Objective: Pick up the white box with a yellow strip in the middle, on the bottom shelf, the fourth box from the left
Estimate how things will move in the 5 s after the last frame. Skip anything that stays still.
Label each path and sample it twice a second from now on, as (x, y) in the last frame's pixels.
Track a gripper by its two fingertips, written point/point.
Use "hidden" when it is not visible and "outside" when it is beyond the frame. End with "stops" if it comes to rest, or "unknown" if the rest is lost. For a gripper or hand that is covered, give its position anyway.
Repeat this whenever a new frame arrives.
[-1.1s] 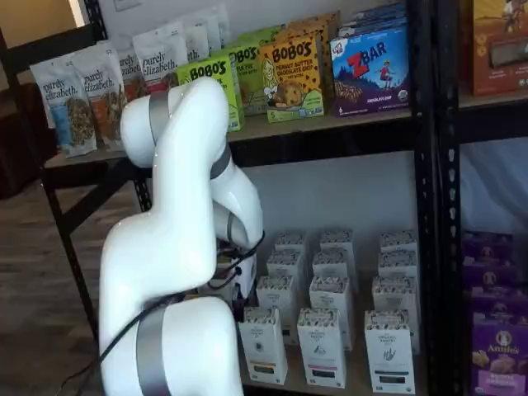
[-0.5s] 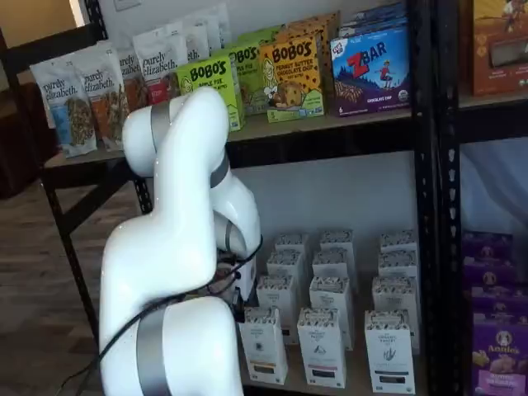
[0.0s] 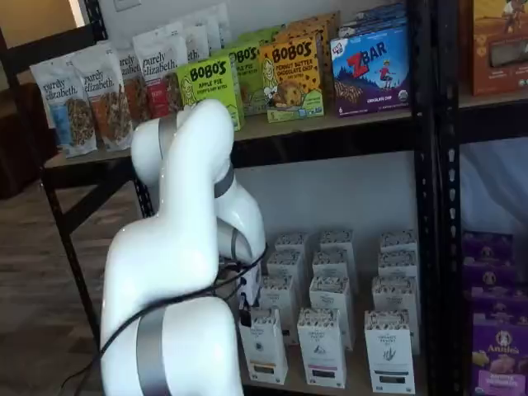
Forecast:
gripper: (247, 318)/(254, 292) (252, 320)/(259, 295) (256, 321)/(263, 296) (258, 325)/(265, 301) (259, 329)/(266, 305) (260, 333)/(267, 309) (262, 331)/(267, 312) (261, 331)/(266, 312) (262, 329)/(266, 316) (261, 330)/(264, 319) (257, 334)/(261, 322)

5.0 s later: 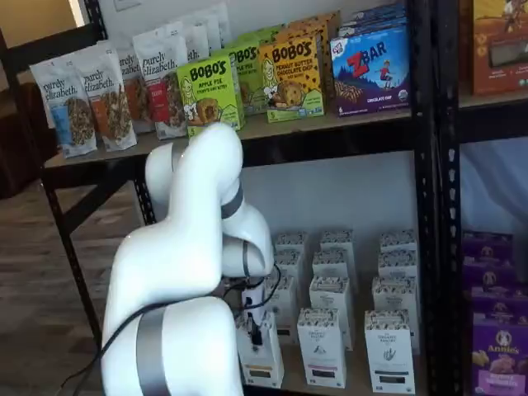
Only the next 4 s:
white box with yellow strip: (259, 349) (251, 353) (243, 356) (240, 352) (237, 348) (236, 340) (237, 332) (235, 324) (232, 319)
gripper: (257, 334)/(261, 322) (248, 338)/(251, 326) (239, 340)/(243, 327) (235, 338)/(239, 324) (232, 332)/(237, 318) (229, 321)/(234, 308) (231, 313)/(236, 300) (229, 305)/(235, 292) (227, 300)/(232, 286)

